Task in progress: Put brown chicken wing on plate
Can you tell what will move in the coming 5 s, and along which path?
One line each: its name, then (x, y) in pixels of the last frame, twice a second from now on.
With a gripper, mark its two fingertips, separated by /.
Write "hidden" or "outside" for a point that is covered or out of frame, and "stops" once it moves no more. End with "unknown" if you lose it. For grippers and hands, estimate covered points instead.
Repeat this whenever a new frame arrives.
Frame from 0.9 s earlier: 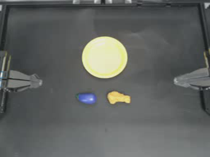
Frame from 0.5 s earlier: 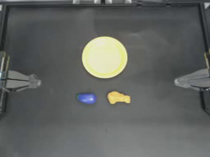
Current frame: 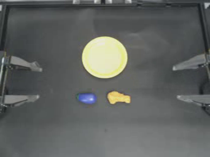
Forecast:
brown chicken wing: (118, 98) (118, 98) (118, 98) (118, 98) (118, 98) (118, 98) (118, 98) (118, 98) (117, 92) (114, 77) (111, 65)
robot's left gripper: (37, 69)/(32, 100) (38, 69)/(33, 100) (39, 68)/(35, 98) (39, 68)/(35, 98) (39, 67)/(35, 98) (40, 68)/(36, 98) (40, 68)/(36, 98) (41, 68)/(36, 98) (41, 68)/(36, 98) (40, 68)/(36, 98) (43, 69)/(39, 99)
robot's right gripper: (177, 97)/(173, 66) (166, 87)/(165, 60) (140, 89)/(140, 64) (125, 96)/(126, 71) (118, 102)/(117, 79) (115, 105)/(115, 83) (111, 106)/(112, 86) (110, 107)/(111, 87) (110, 104)/(110, 86) (110, 87)/(110, 68) (104, 69)/(103, 51)

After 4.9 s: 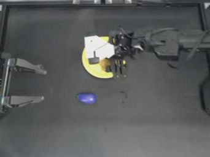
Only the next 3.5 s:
brown chicken wing: (111, 65) (109, 61) (107, 57) (105, 55) (104, 54) stops
robot's left gripper: (42, 69)/(38, 99) (43, 69)/(39, 99) (43, 69)/(39, 99) (43, 67)/(40, 96) (43, 67)/(40, 96) (43, 67)/(40, 96) (43, 66)/(40, 95) (43, 65)/(40, 94)
robot's right gripper: (105, 71)/(104, 52) (102, 63)/(101, 46) (101, 59)/(99, 42) (101, 60)/(100, 44) (99, 63)/(97, 44) (99, 58)/(97, 38) (103, 58)/(103, 36) (113, 67)/(114, 43)

